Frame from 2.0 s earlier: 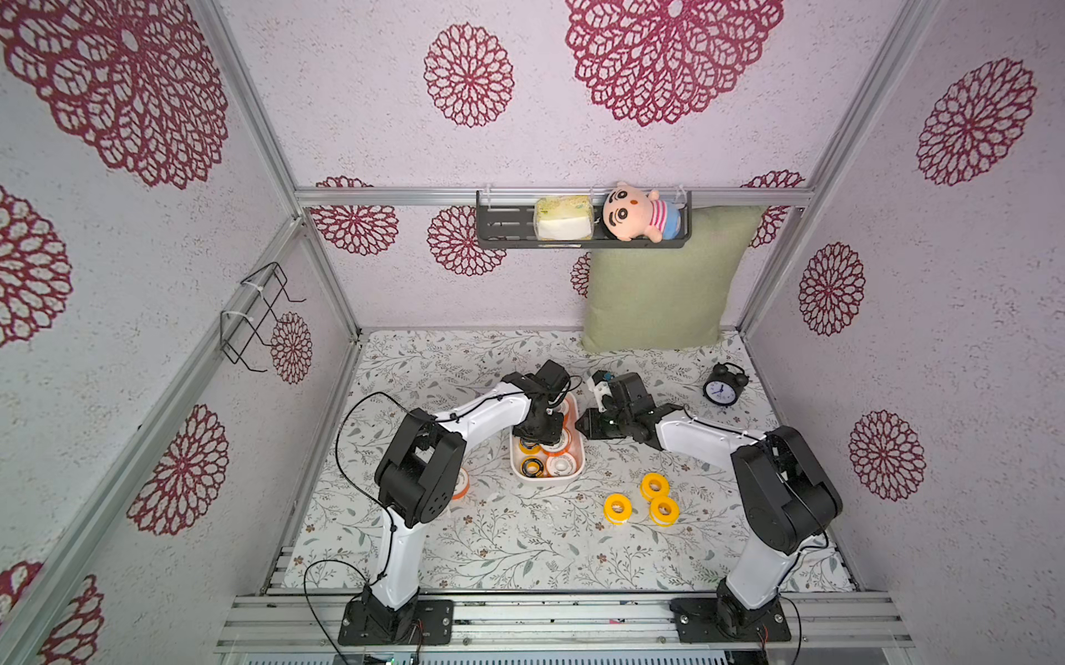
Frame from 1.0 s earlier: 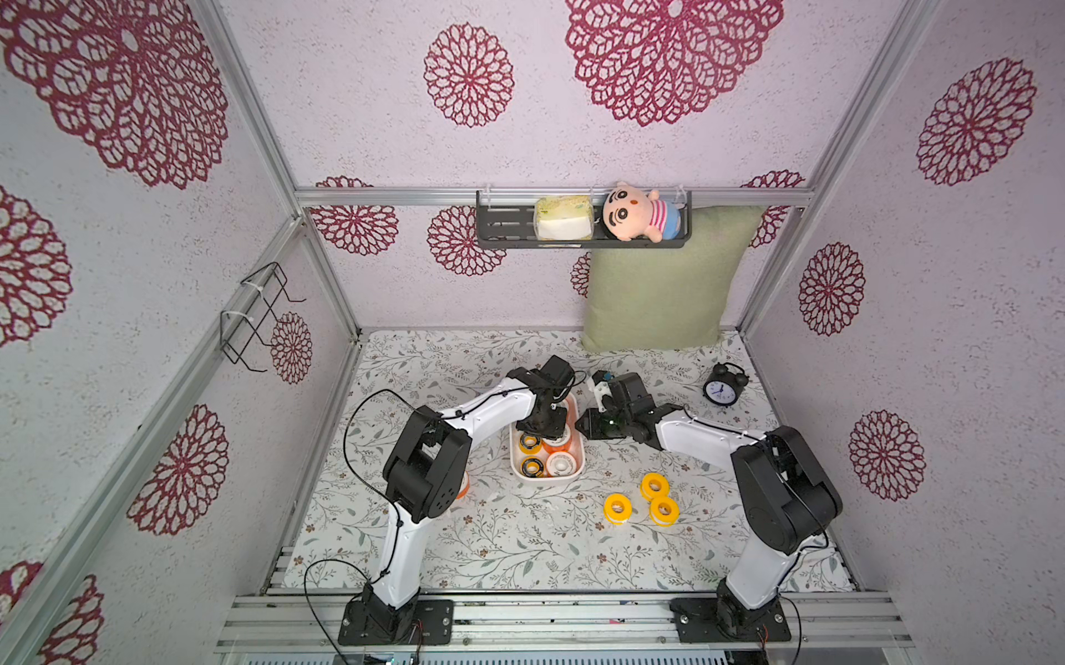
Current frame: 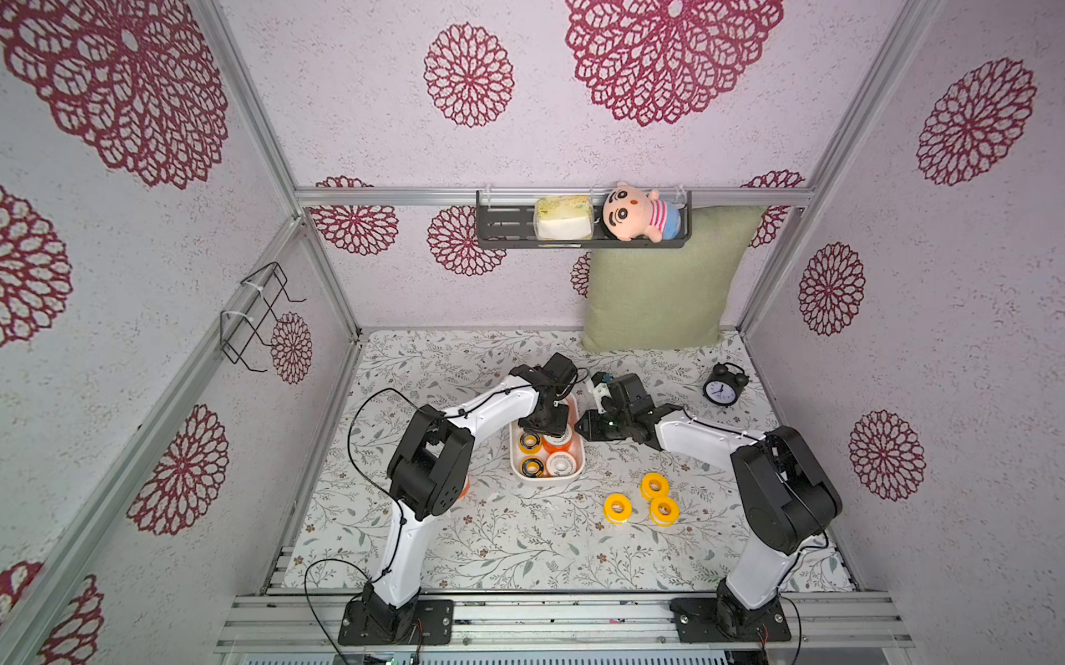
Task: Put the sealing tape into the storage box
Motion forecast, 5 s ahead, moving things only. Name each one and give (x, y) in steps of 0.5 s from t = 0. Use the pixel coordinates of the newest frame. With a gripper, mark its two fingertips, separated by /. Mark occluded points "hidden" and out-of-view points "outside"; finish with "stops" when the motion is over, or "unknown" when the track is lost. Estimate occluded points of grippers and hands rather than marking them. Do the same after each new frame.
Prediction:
orange and white tape roll: (453, 482) (453, 482) (453, 482) (453, 482) (453, 482) (453, 482) (453, 482) (460, 480) (491, 464) (522, 449) (542, 444)
robot's left gripper: (541, 429)/(557, 432) (526, 406)/(546, 409) (469, 416)/(489, 414) (432, 458)/(453, 452) (418, 502)/(438, 490) (428, 497)/(449, 483) (436, 494)/(450, 485) (443, 489)/(452, 483) (470, 463)/(480, 459) (507, 445)/(517, 443) (530, 450)/(540, 450)

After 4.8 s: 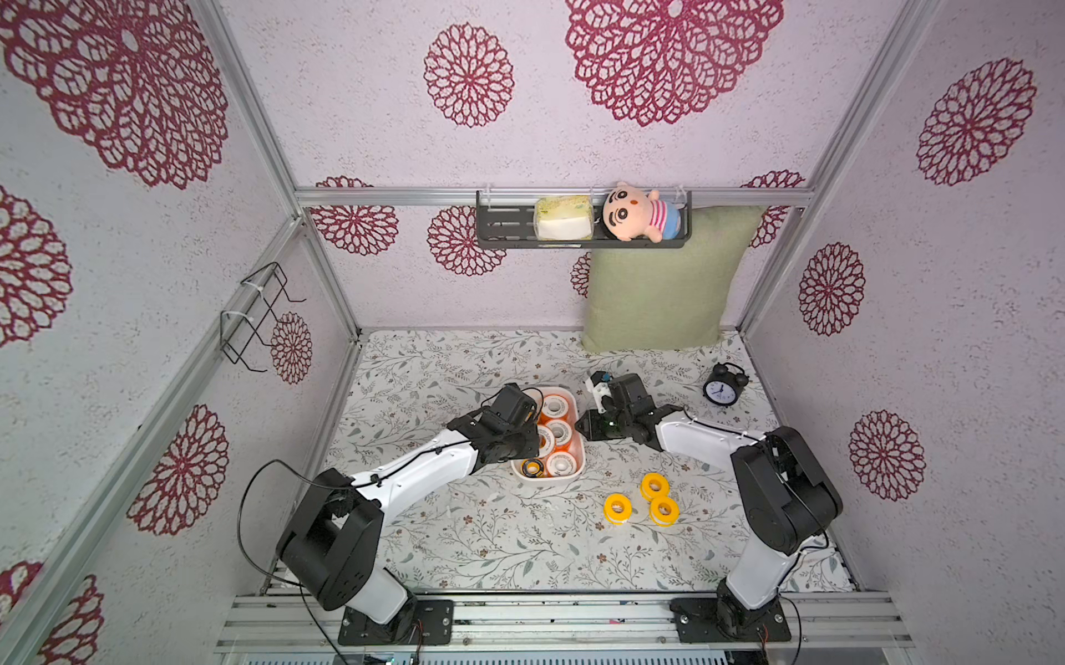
orange and white tape roll: (539, 441) (547, 449) (554, 457) stops
robot's left gripper: (525, 443)/(535, 443) (535, 454)/(545, 454) (541, 458)/(551, 459) (546, 462)/(556, 463) (544, 461)/(561, 463) (545, 460)/(563, 462) (544, 458)/(564, 460) (529, 443)/(553, 446) (467, 432)/(491, 429) (444, 437)/(469, 433) (442, 436)/(467, 432)
robot's right gripper: (576, 426)/(581, 426) (576, 426)/(581, 426) (576, 426)/(581, 426) (576, 426)/(581, 426) (576, 426)/(581, 426) (575, 427)/(582, 427) (575, 427)/(583, 427) (585, 419)/(598, 419) (617, 455)/(633, 455) (647, 476)/(677, 481) (642, 480)/(674, 485)

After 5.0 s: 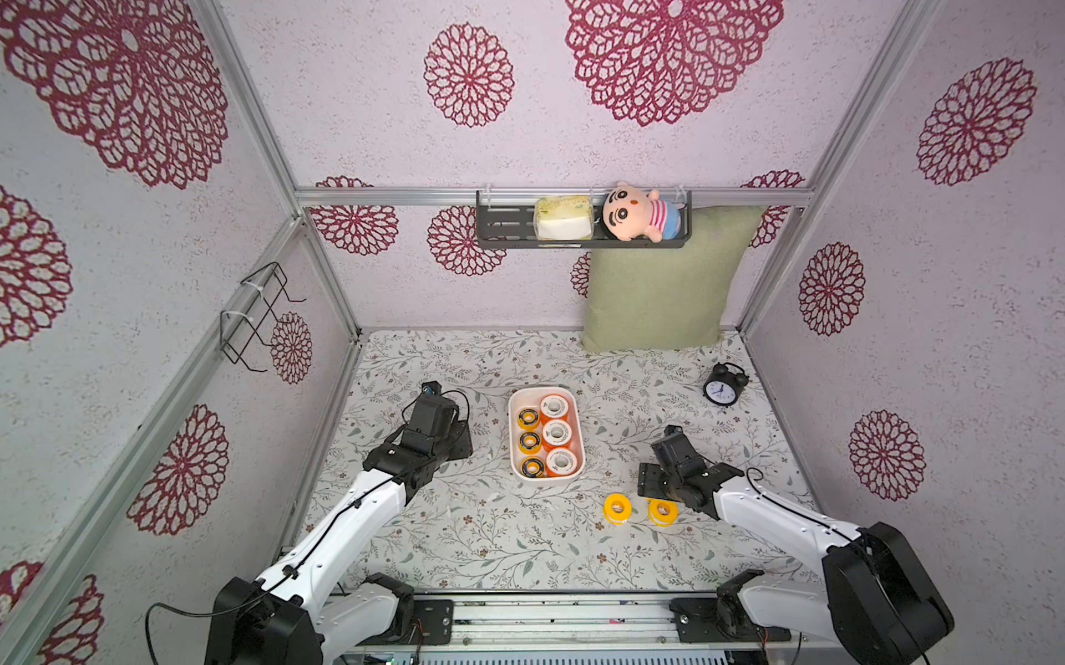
yellow tape roll: hidden hidden hidden hidden (639, 470) (615, 437) (570, 406) (539, 398) (527, 401) (527, 406) (526, 411)
robot's right gripper: (641, 479)/(674, 484) (634, 479)/(668, 482) (632, 478)/(666, 481) (634, 481)/(662, 482) (633, 474)/(657, 475) (611, 436)/(634, 437) (565, 397)/(585, 395) (522, 392)/(542, 387) (516, 396)/(537, 390) (515, 400)/(536, 392) (513, 406)/(535, 398)

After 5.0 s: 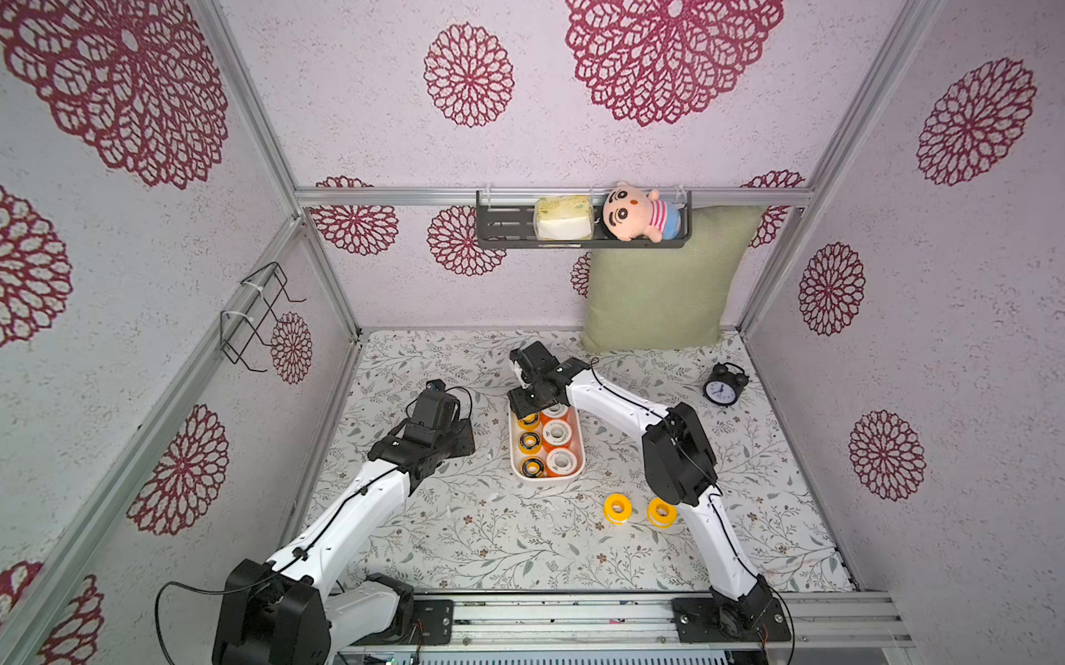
robot's left gripper: (446, 436)/(470, 432) (446, 436)/(470, 432) (447, 436)/(471, 432) (460, 437)/(484, 434) (535, 442)/(559, 448) (598, 466)/(622, 484) (603, 482)/(632, 512) (604, 494)/(630, 525) (605, 494)/(628, 523) (607, 496)/(627, 520) (610, 487)/(629, 510)
robot's right gripper: (513, 406)/(535, 398) (515, 409)/(537, 400) (514, 409)/(538, 399) (546, 383)/(571, 378) (596, 414)/(620, 415) (624, 419)/(649, 424) (635, 420)/(659, 427) stops

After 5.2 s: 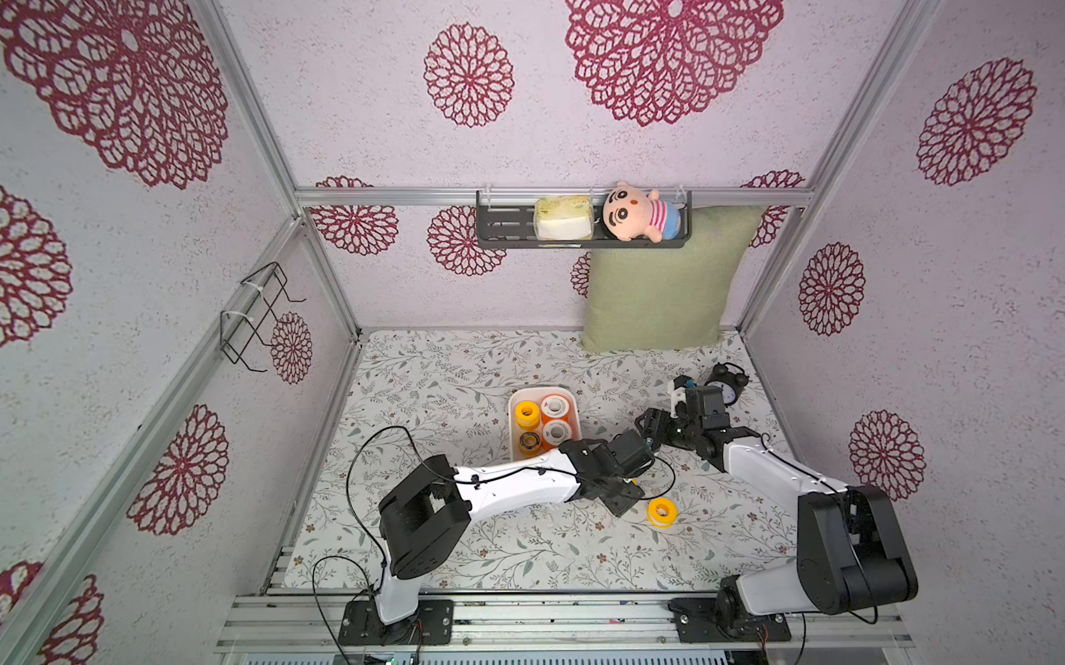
robot's left gripper: (612, 476)/(632, 499) (566, 434)/(592, 450) (518, 432)/(545, 441) (515, 436)/(542, 444) (515, 434)/(541, 442) (516, 434)/(542, 441) (516, 436)/(542, 443) (515, 435)/(542, 442) (514, 431)/(541, 437) (525, 436)/(528, 436) (526, 441)/(527, 441)
robot's right gripper: (637, 421)/(661, 428) (626, 421)/(649, 426) (579, 427)/(591, 427) (574, 416)/(581, 416) stops

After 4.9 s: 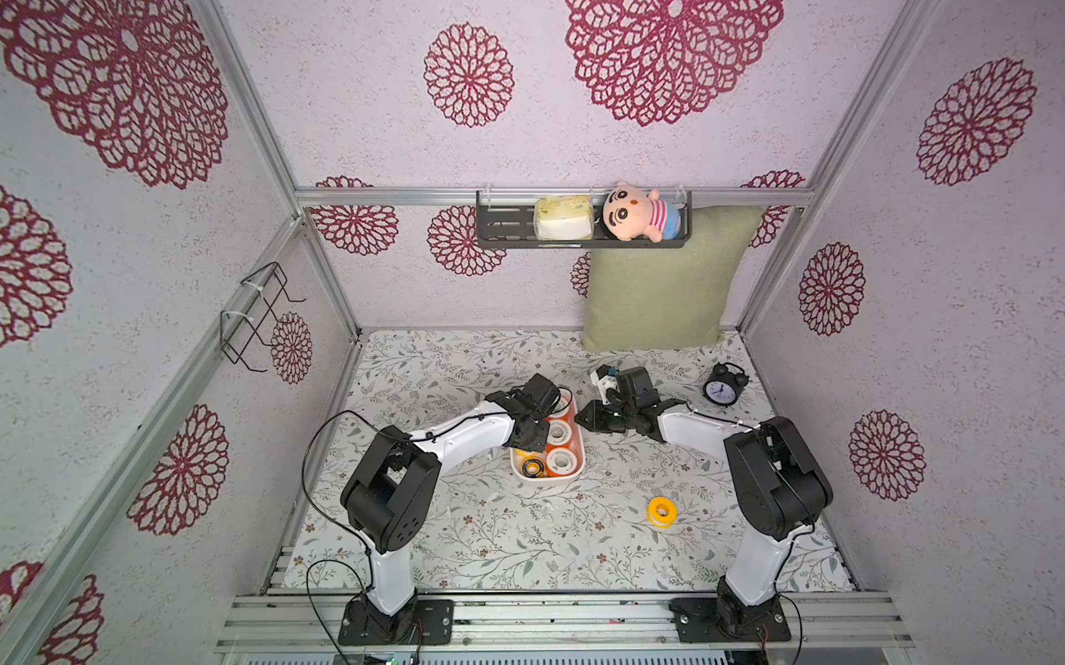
robot's left gripper: (526, 439)/(527, 439) (529, 438)/(531, 438) (529, 436)/(531, 437) (522, 422)/(535, 424) (473, 406)/(490, 407) (448, 404)/(466, 402) stops
robot's right gripper: (576, 419)/(580, 419) (576, 419)/(580, 419) (575, 419)/(580, 419) (582, 414)/(594, 415) (623, 438)/(646, 439) (651, 476)/(684, 482) (638, 497)/(675, 502) (638, 502)/(676, 506) (643, 497)/(684, 504) (645, 505)/(685, 510) (644, 505)/(678, 510)

